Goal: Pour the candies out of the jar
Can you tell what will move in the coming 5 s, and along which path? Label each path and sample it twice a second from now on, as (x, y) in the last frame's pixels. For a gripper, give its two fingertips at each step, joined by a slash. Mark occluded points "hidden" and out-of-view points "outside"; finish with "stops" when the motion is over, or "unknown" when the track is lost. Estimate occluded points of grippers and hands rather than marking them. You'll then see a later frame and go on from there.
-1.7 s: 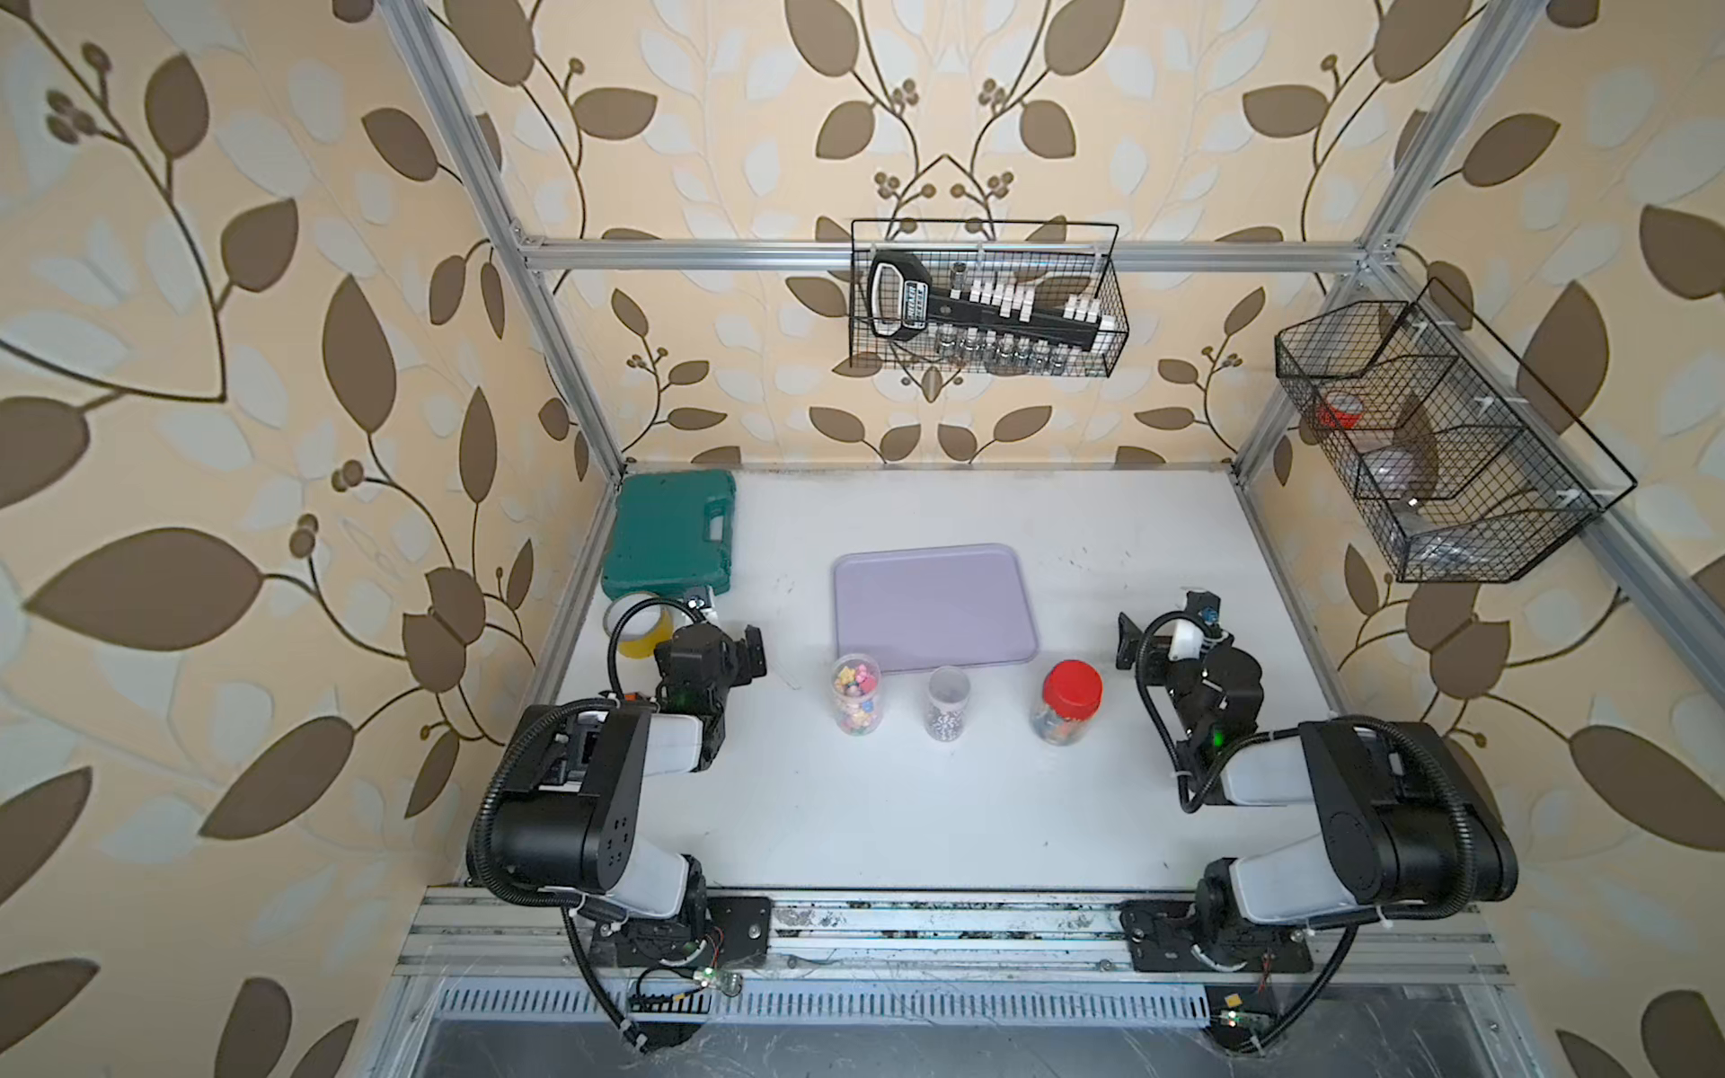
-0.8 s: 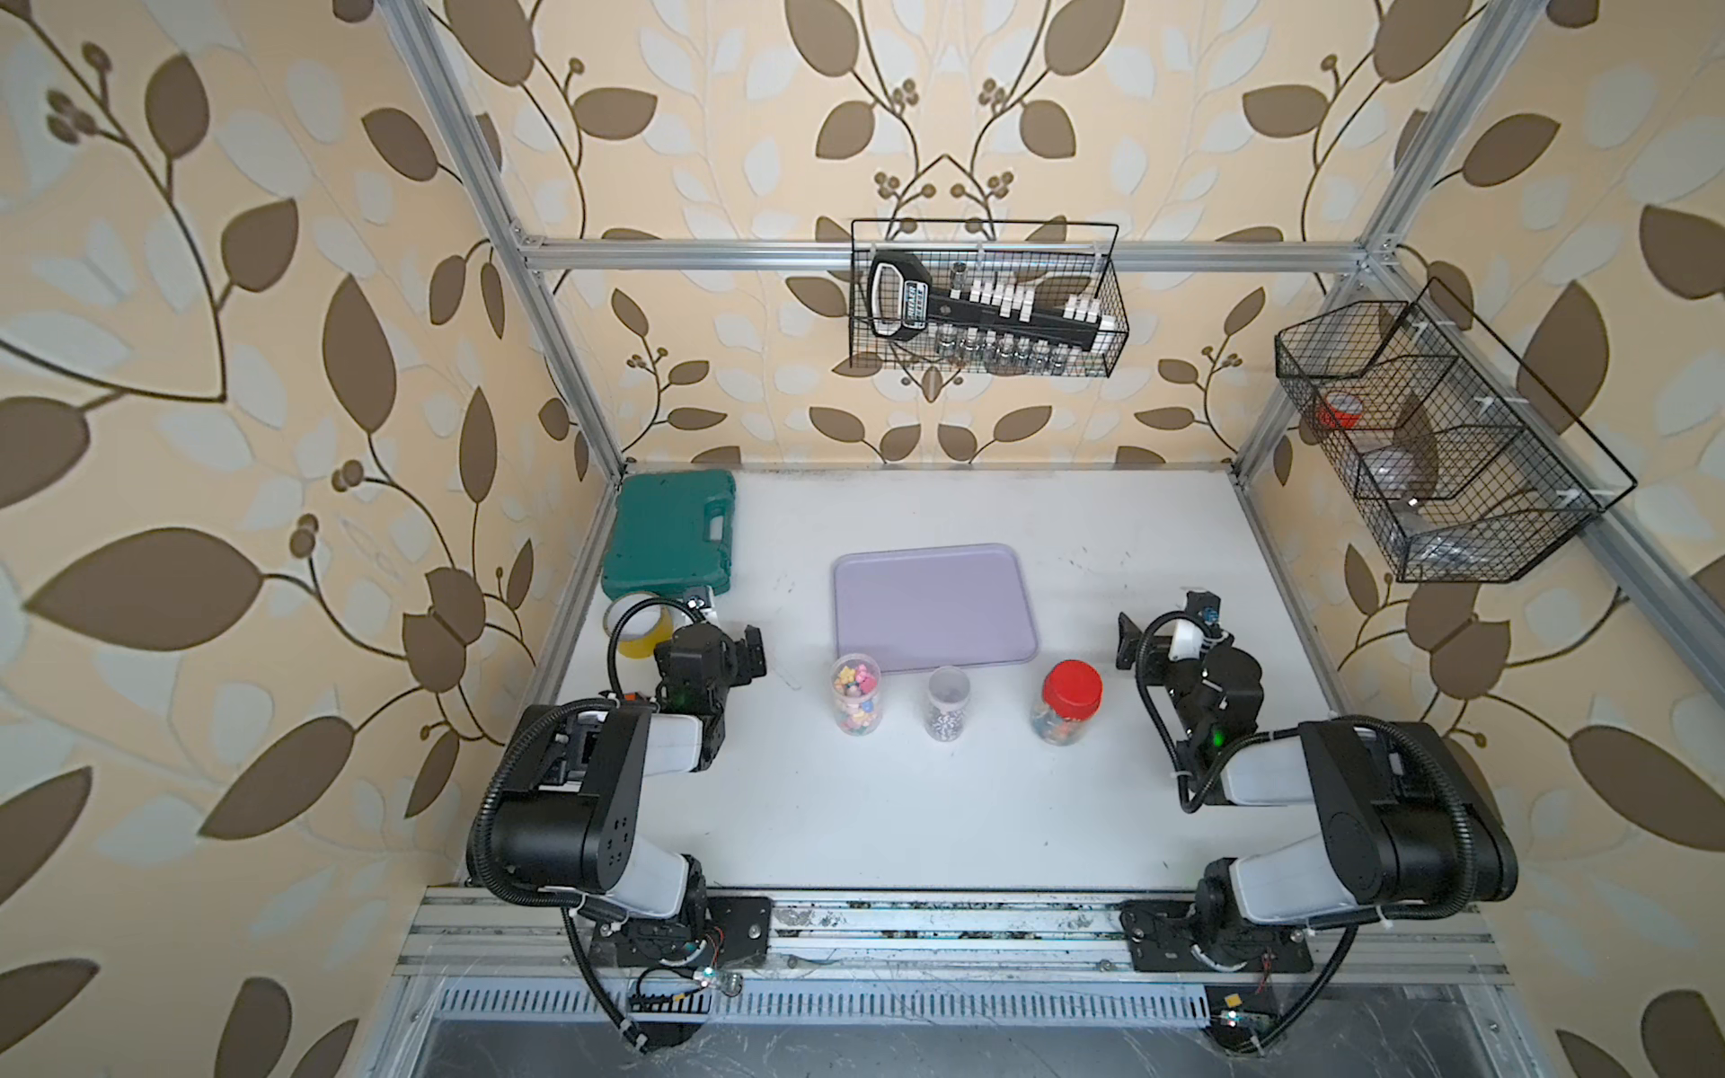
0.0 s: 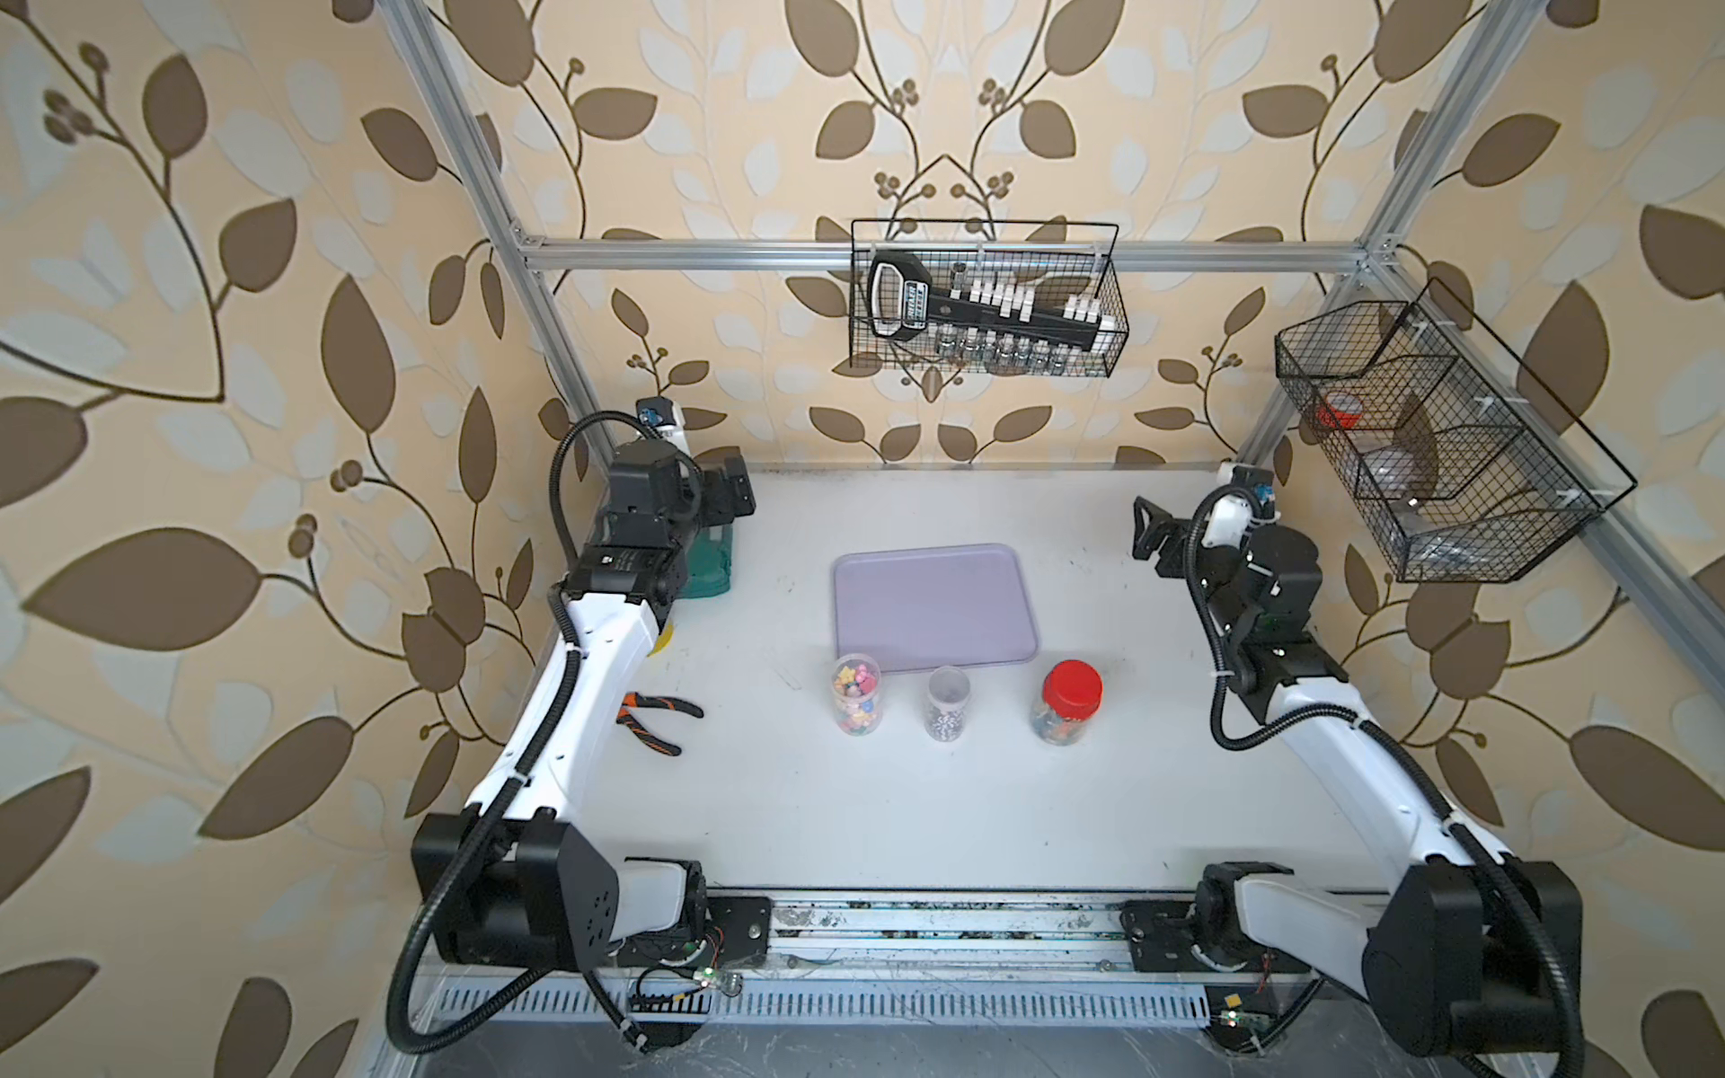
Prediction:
clear plastic candy jar: (1062, 711) (1062, 711) (1062, 711) (1062, 711) (1062, 711) (1062, 711) (1060, 704) (1051, 655) (1022, 598) (966, 587) (926, 588)
red jar lid: (1073, 687) (1073, 687) (1073, 687) (1073, 687) (1073, 687) (1073, 687) (1072, 680) (1068, 633) (1045, 574) (996, 560) (955, 563)
colorful lollipop candies: (1059, 722) (1059, 722) (1059, 722) (1059, 722) (1059, 722) (1059, 722) (1058, 714) (1047, 663) (1015, 606) (958, 595) (919, 596)
robot's left gripper: (668, 475)/(742, 464) (723, 527)/(788, 514) (761, 563)/(826, 561) (772, 571)/(838, 575) (778, 572)/(843, 577) (780, 573)/(845, 578) (780, 573)/(845, 579) (804, 577)/(865, 586) (851, 592)/(896, 616) (868, 575)/(905, 615) (886, 572)/(913, 616)
robot's right gripper: (1138, 501)/(1207, 507) (1081, 563)/(1152, 562) (1067, 663)/(1139, 657) (1053, 683)/(1123, 676) (1048, 690)/(1111, 683) (1052, 688)/(1102, 682) (1054, 690)/(1095, 685) (1054, 624)/(1094, 621) (1030, 556)/(1063, 555) (990, 551)/(1013, 552) (936, 560)/(953, 561)

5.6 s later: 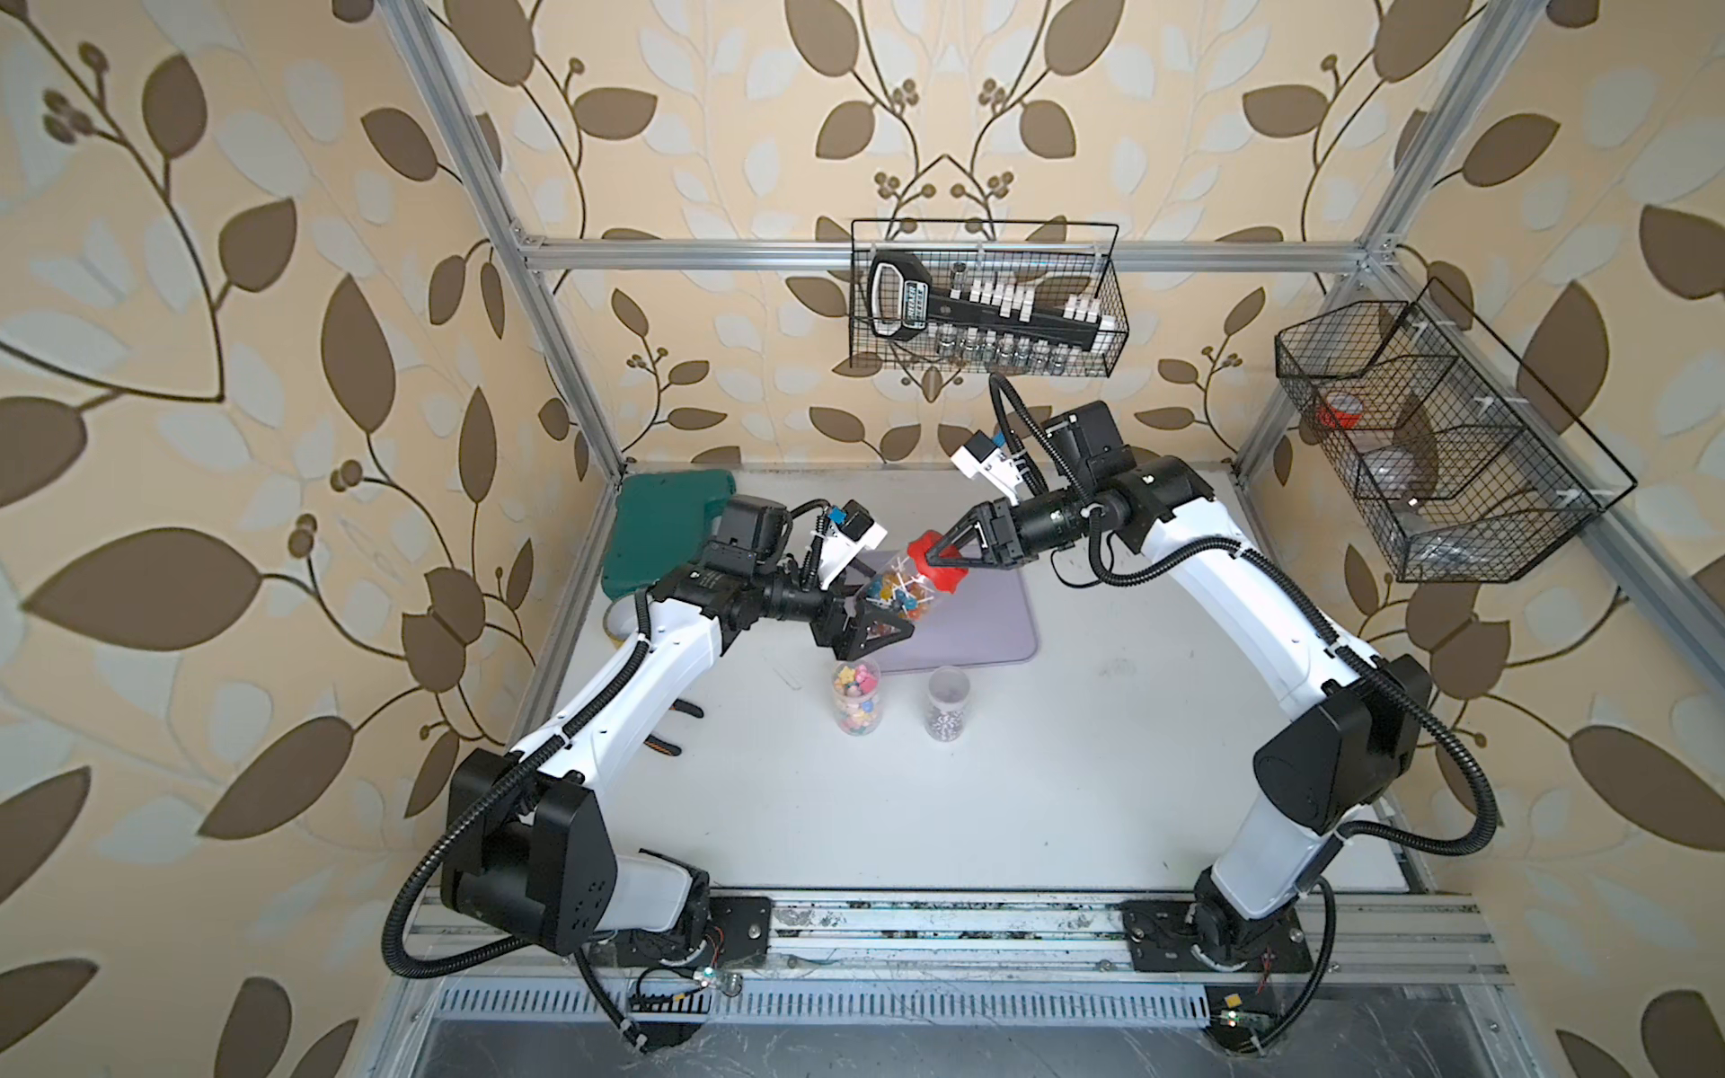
robot's left gripper: (887, 586)/(911, 631) (886, 590)/(910, 635) (888, 595)/(910, 639) (889, 598)/(910, 638) (891, 603)/(907, 635) (890, 603)/(907, 635) (884, 602)/(903, 634) (856, 591)/(885, 629) (844, 583)/(876, 624) stops
robot's right gripper: (929, 557)/(944, 559) (932, 554)/(946, 556) (932, 554)/(946, 557) (931, 554)/(944, 558) (932, 556)/(944, 559) (931, 556)/(945, 559) (929, 550)/(951, 556) (946, 524)/(978, 541) (935, 537)/(968, 557) (909, 544)/(937, 563) (910, 544)/(935, 560)

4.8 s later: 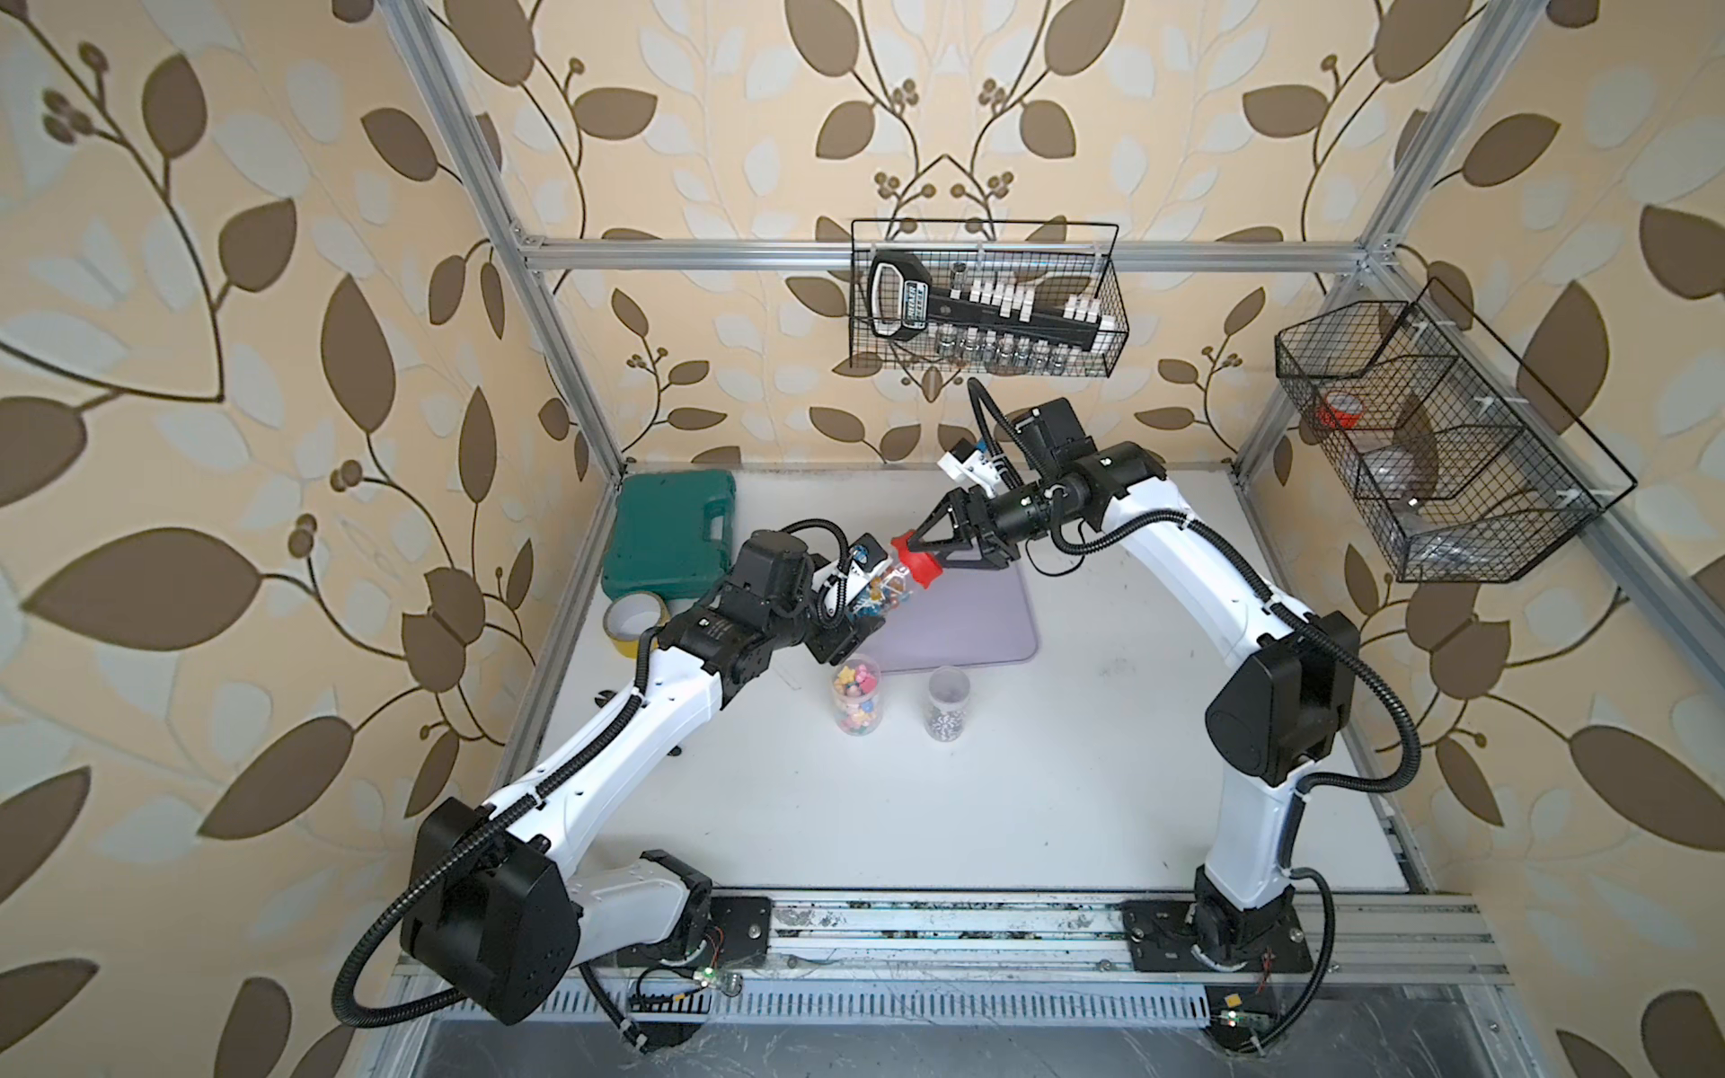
robot's left gripper: (847, 579)/(879, 621) (846, 580)/(879, 622) (851, 594)/(883, 635) (874, 605)/(901, 641) (886, 617)/(907, 650) (885, 602)/(907, 638) (855, 584)/(885, 622) (846, 582)/(877, 627) (848, 582)/(878, 627) (849, 583)/(879, 628) (856, 600)/(887, 641)
robot's right gripper: (910, 545)/(935, 561) (911, 548)/(929, 561) (916, 565)/(930, 570) (934, 575)/(937, 562) (943, 584)/(940, 564) (946, 570)/(949, 546) (982, 498)/(1004, 514) (925, 543)/(957, 566) (911, 550)/(937, 569) (912, 549)/(932, 564) (915, 563)/(931, 570)

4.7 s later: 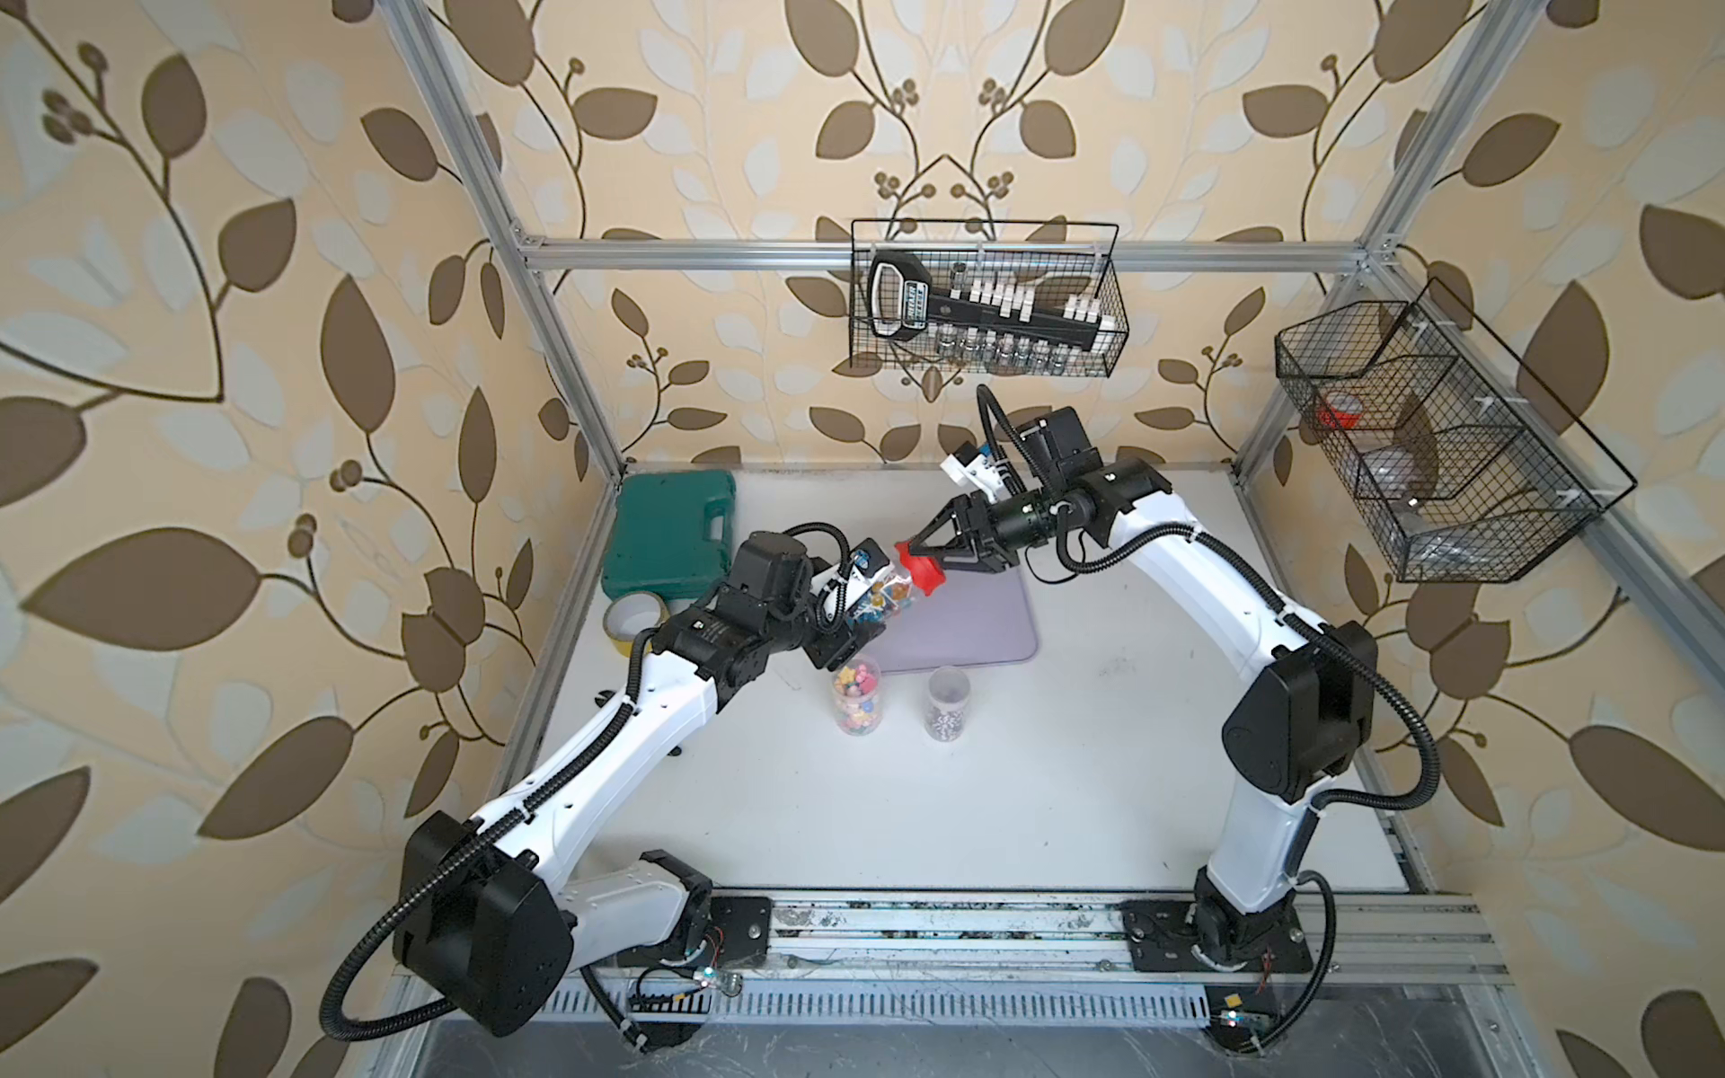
robot's left gripper: (849, 584)/(880, 628) (861, 609)/(891, 649) (876, 613)/(903, 648) (887, 622)/(909, 655) (891, 606)/(912, 642) (868, 594)/(896, 630) (852, 586)/(882, 628) stops
robot's right gripper: (911, 549)/(931, 562) (920, 571)/(933, 575) (928, 570)/(933, 560) (936, 578)/(934, 559) (944, 567)/(945, 545) (981, 491)/(1007, 489) (970, 509)/(1003, 524) (943, 511)/(974, 526) (921, 532)/(955, 547) (910, 545)/(939, 560) (909, 560)/(935, 575)

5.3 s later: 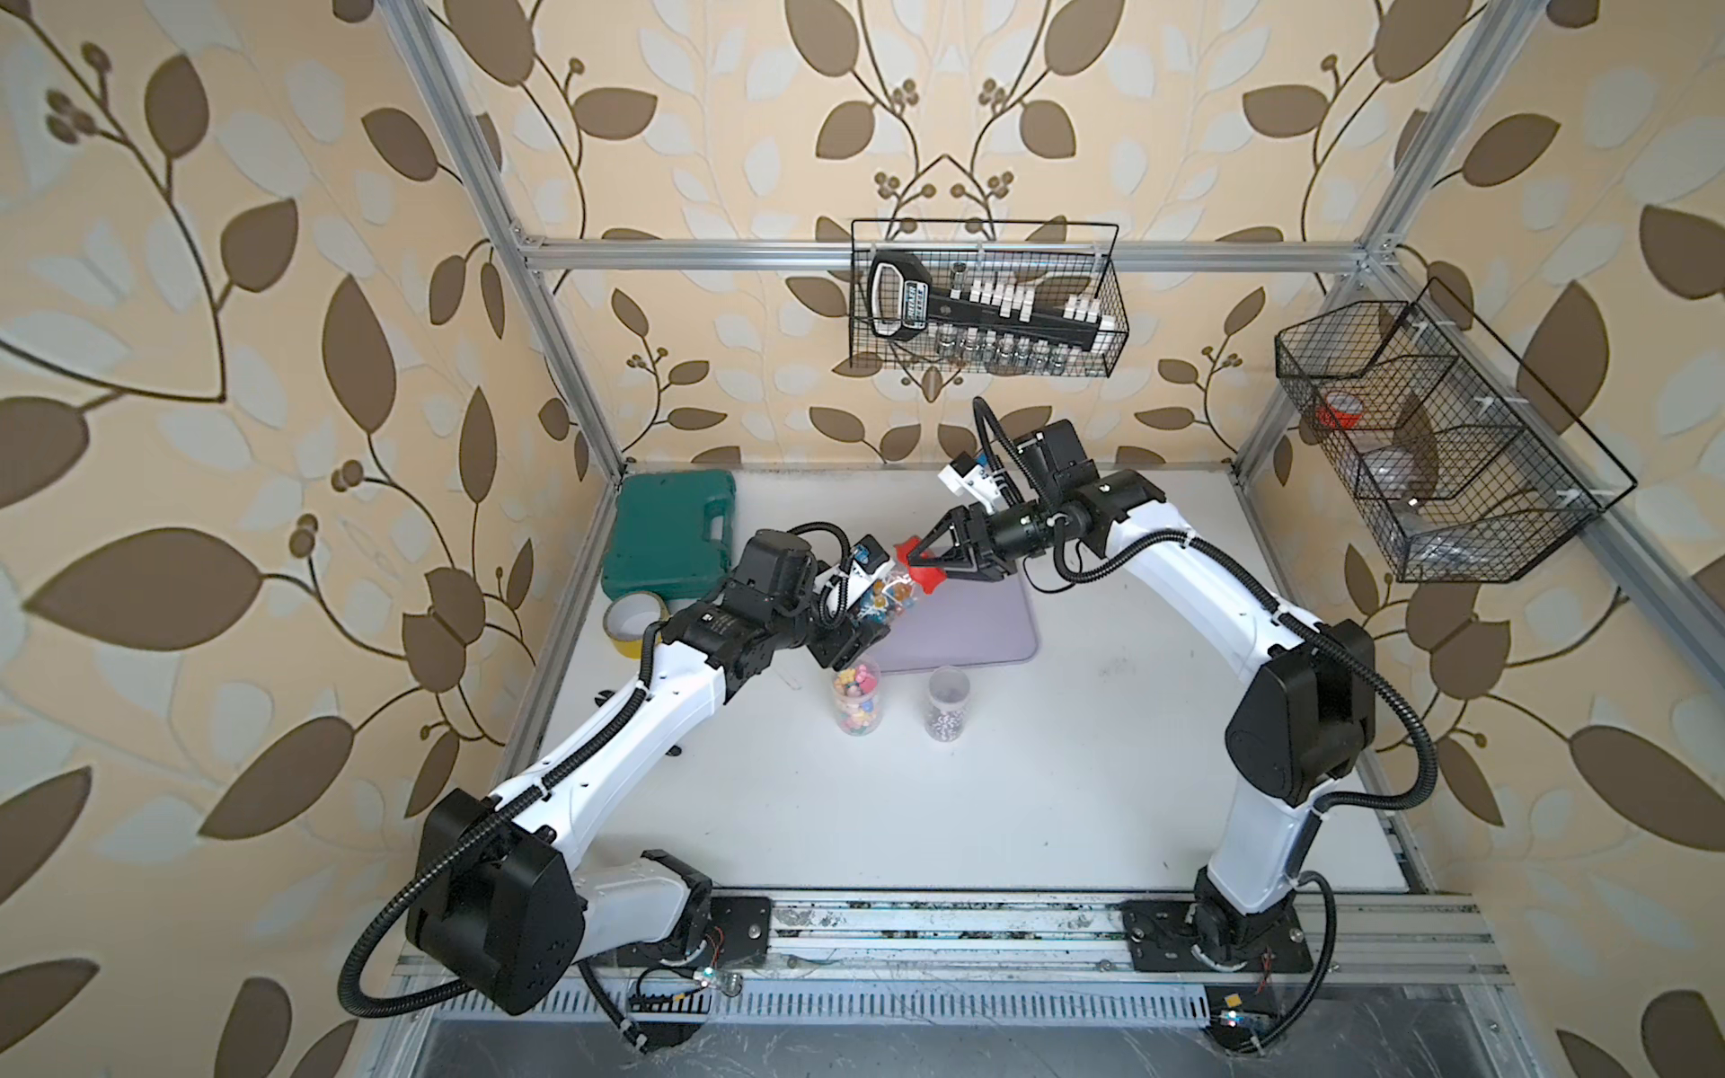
clear plastic candy jar: (895, 585) (898, 588) (906, 590) (915, 590) stops
red jar lid: (919, 563) (922, 566) (933, 564) (942, 561) (952, 556) (967, 527) (1040, 525) (1072, 582) (1082, 604) (1077, 613) (1070, 620)
robot's left gripper: (853, 589)/(885, 630) (861, 592)/(893, 632) (883, 602)/(909, 638) (900, 608)/(919, 640) (905, 602)/(922, 634) (904, 604)/(922, 636) stops
robot's right gripper: (911, 559)/(931, 571) (919, 564)/(932, 567) (938, 568)/(941, 558) (947, 568)/(943, 552) (957, 561)/(954, 546) (971, 532)/(971, 518) (1035, 512)/(1057, 516) (1058, 580)/(1094, 584) (1068, 603)/(1105, 607) (1060, 606)/(1101, 610) (1051, 607)/(1106, 612)

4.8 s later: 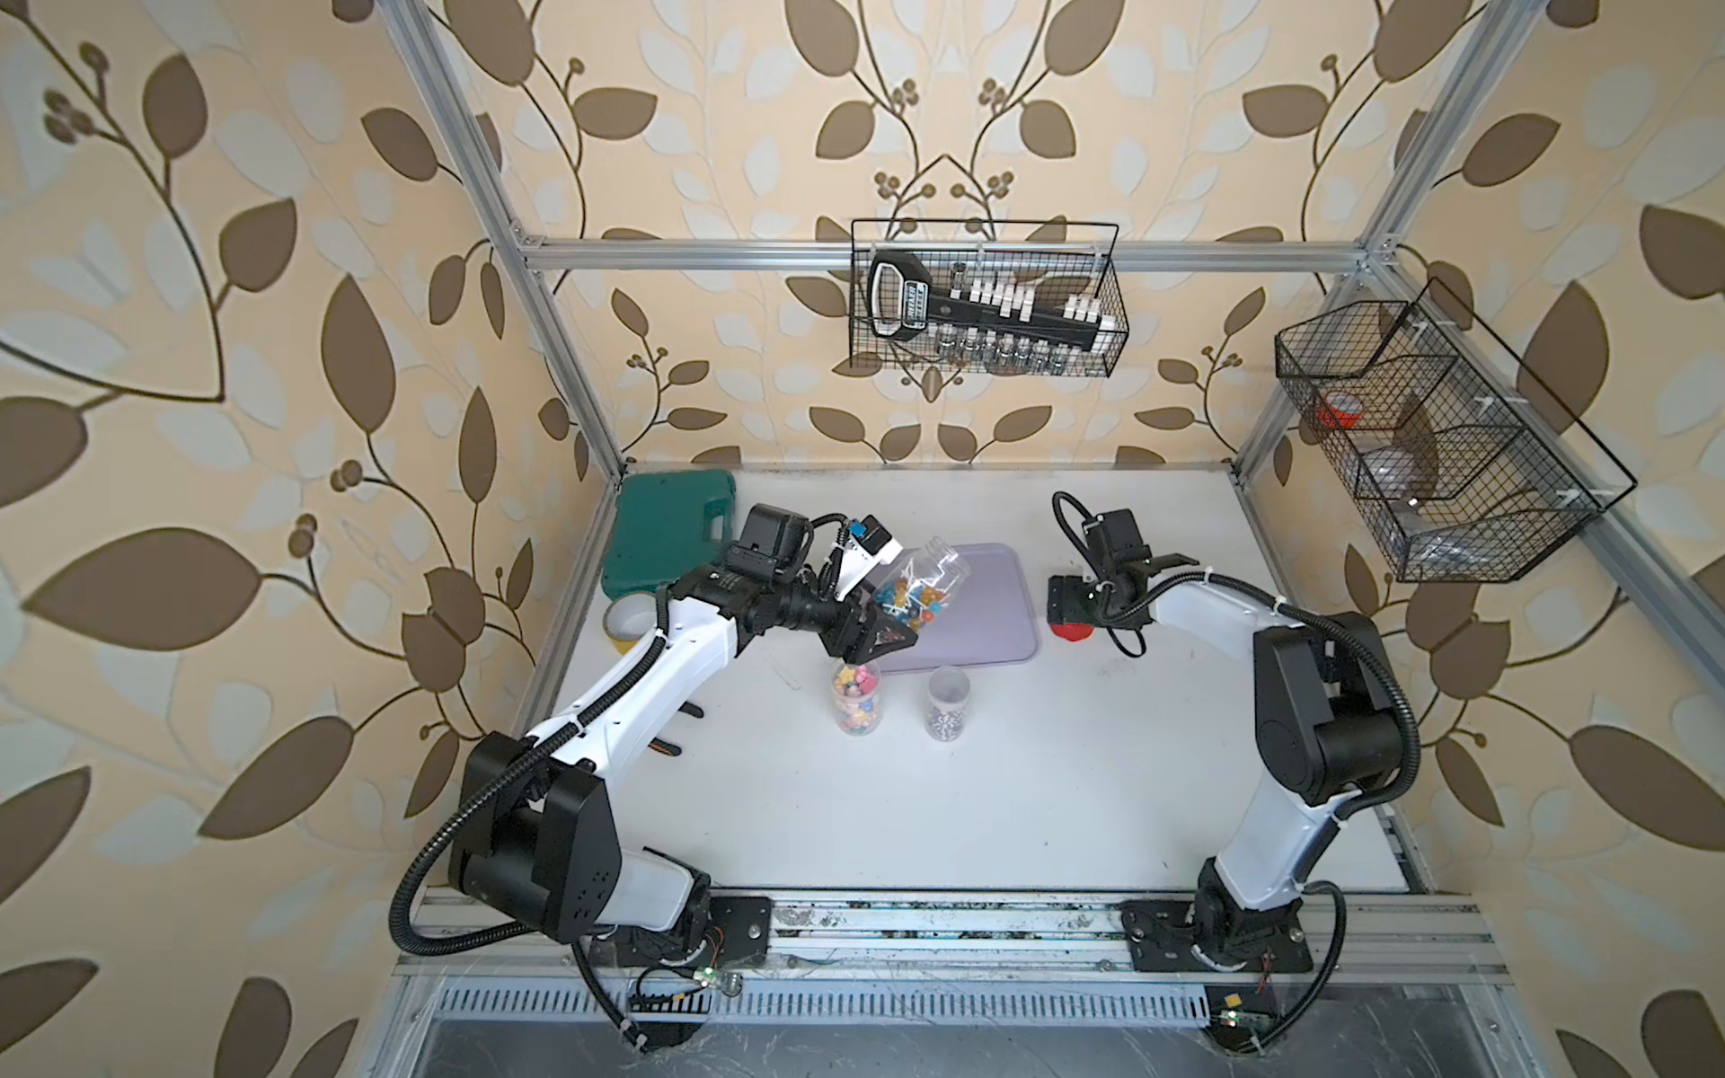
clear plastic candy jar: (922, 588) (919, 588) (900, 585) stops
colorful lollipop candies: (914, 601) (911, 598) (894, 590) (884, 590) (879, 585) (881, 588) (891, 593) (911, 595) (919, 602) stops
robot's left gripper: (892, 606)/(913, 638) (885, 602)/(910, 633) (862, 596)/(891, 627) (851, 595)/(880, 627) (846, 589)/(874, 620) (837, 598)/(866, 630) stops

